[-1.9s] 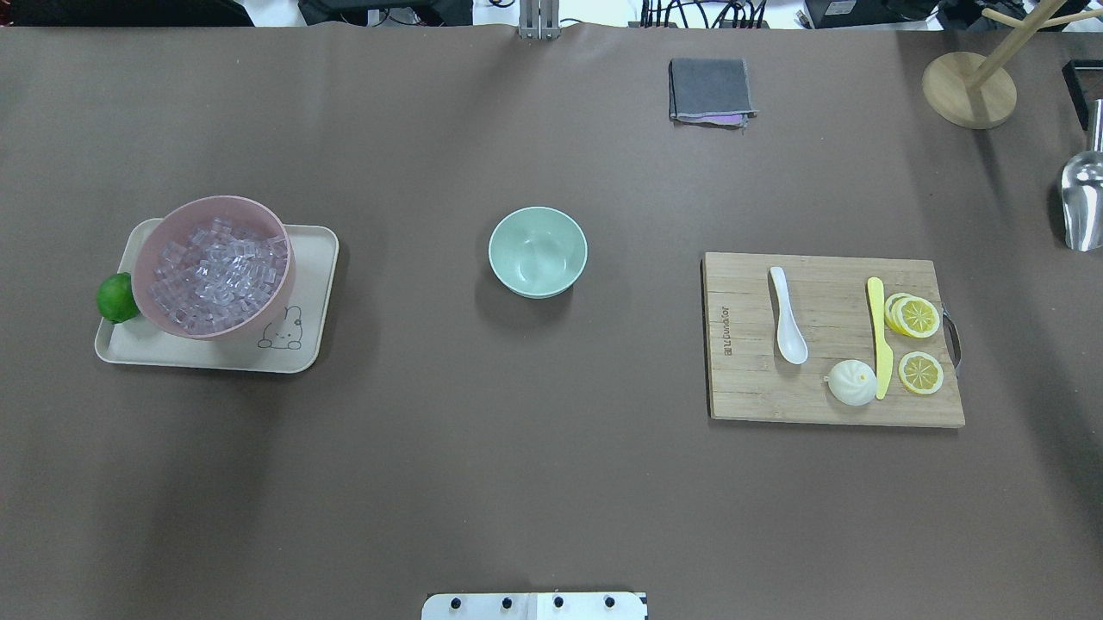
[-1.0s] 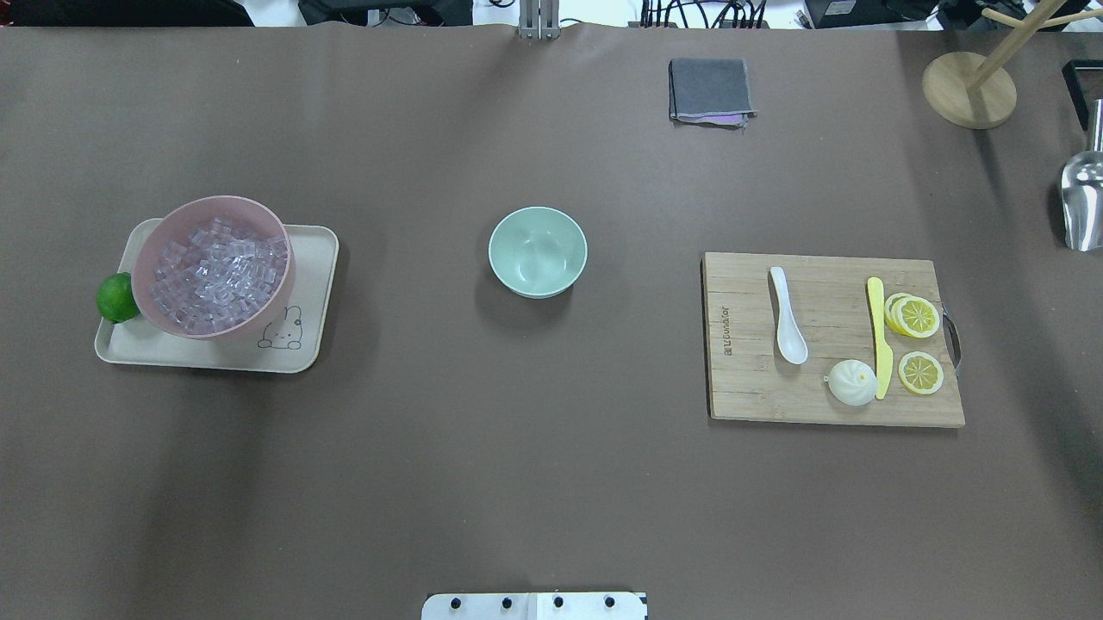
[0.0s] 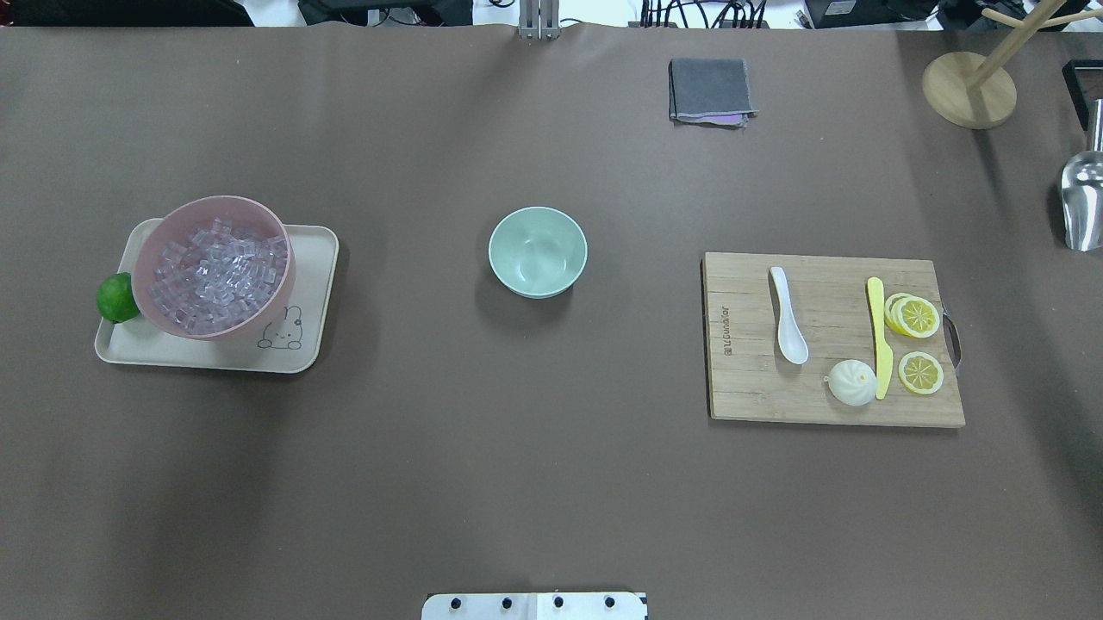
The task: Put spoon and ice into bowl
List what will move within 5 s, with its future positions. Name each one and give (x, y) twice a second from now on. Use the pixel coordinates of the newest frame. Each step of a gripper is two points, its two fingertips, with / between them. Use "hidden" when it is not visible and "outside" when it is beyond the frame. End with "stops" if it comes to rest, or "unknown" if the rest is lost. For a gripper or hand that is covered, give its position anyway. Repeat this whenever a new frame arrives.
white ceramic spoon: (789, 319) (789, 319) (789, 319) (789, 319) (789, 319) (789, 319) (789, 319) (790, 320) (791, 322) (776, 308) (750, 288)
robot's left gripper: outside outside outside outside outside outside outside/(29, 186) outside/(60, 184) (8, 188)/(75, 182) (55, 185)/(124, 177) (119, 204)/(188, 202)
robot's right gripper: outside outside outside outside (961, 225)/(1024, 223) (818, 266)/(877, 265) (767, 291)/(818, 290) (771, 297)/(807, 296) (781, 299)/(792, 299) (766, 281)/(776, 281) (709, 243)/(720, 245)

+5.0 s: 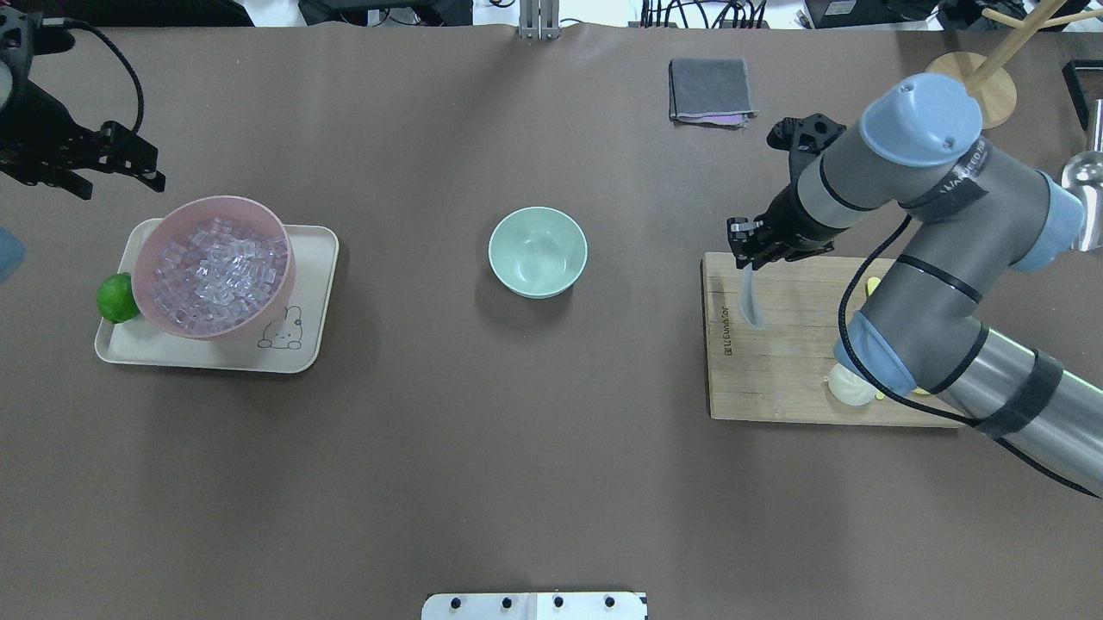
white ceramic spoon: (750, 288) (645, 249) (586, 236) (555, 226) (542, 225) (546, 246) stops
robot's left gripper: (120, 204)/(189, 202) (156, 232)/(224, 232) (167, 245)/(234, 244) (179, 264)/(246, 262) (174, 287)/(241, 284) (180, 299)/(244, 296) (186, 309)/(248, 304) (199, 309)/(246, 305) (224, 309)/(227, 309) (229, 307)/(229, 307) (206, 304)/(245, 300)
robot's right gripper: (708, 243)/(720, 244) (647, 217)/(659, 221) (595, 205)/(605, 211) (571, 188)/(580, 196) (559, 193)/(569, 202) (542, 173)/(578, 204) (565, 163)/(617, 205) (590, 154)/(644, 198) (610, 151)/(666, 194) (618, 151)/(674, 194) (627, 148)/(683, 192)

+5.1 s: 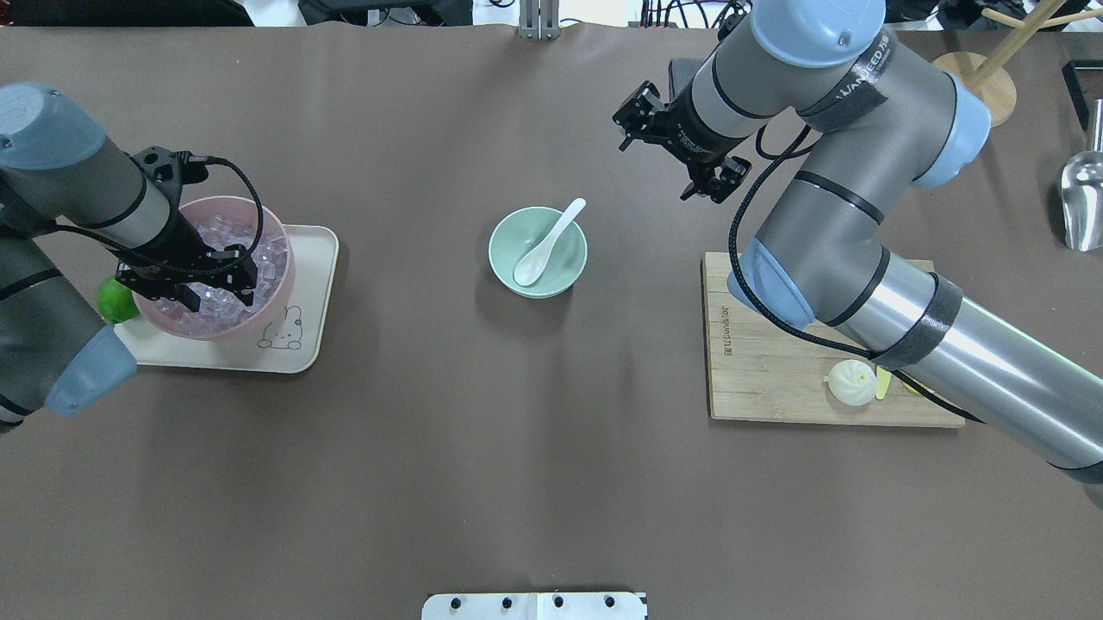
clear ice cube: (217, 296) (217, 296) (217, 296) (217, 296) (217, 296) (217, 296) (216, 292) (234, 267) (301, 247) (417, 234) (515, 232)
robot's left gripper: (199, 304)/(248, 299) (194, 305)/(243, 297) (193, 305)/(240, 295) (197, 307)/(237, 297) (197, 304)/(237, 294) (194, 299)/(234, 290) (208, 295)/(226, 291) (211, 282)/(230, 277) (299, 245)/(318, 241) (442, 241)/(461, 236) (503, 230)/(521, 224)
robot's right gripper: (627, 148)/(684, 192) (628, 147)/(684, 191) (633, 144)/(690, 189) (711, 136)/(777, 174) (812, 116)/(881, 152) (835, 113)/(905, 149) (845, 113)/(916, 151) (855, 116)/(926, 152) (929, 116)/(1005, 143) (994, 131)/(1072, 153) (1027, 141)/outside

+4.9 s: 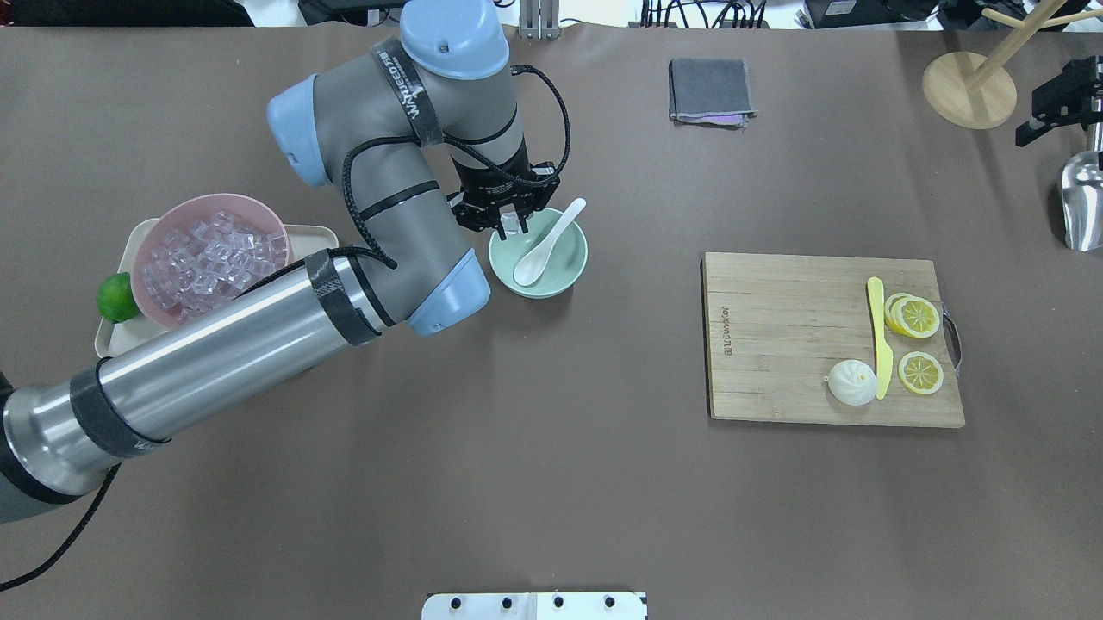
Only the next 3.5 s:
clear ice cube: (510, 220) (527, 265) stops
robot's left gripper: (500, 232)/(517, 226) (434, 230)/(488, 218) (254, 203)/(329, 209) (12, 146)/(91, 175) outside outside outside outside
robot's right gripper: (1022, 138)/(1099, 160) (1034, 145)/outside (1045, 155)/outside (1074, 177)/outside outside outside outside outside

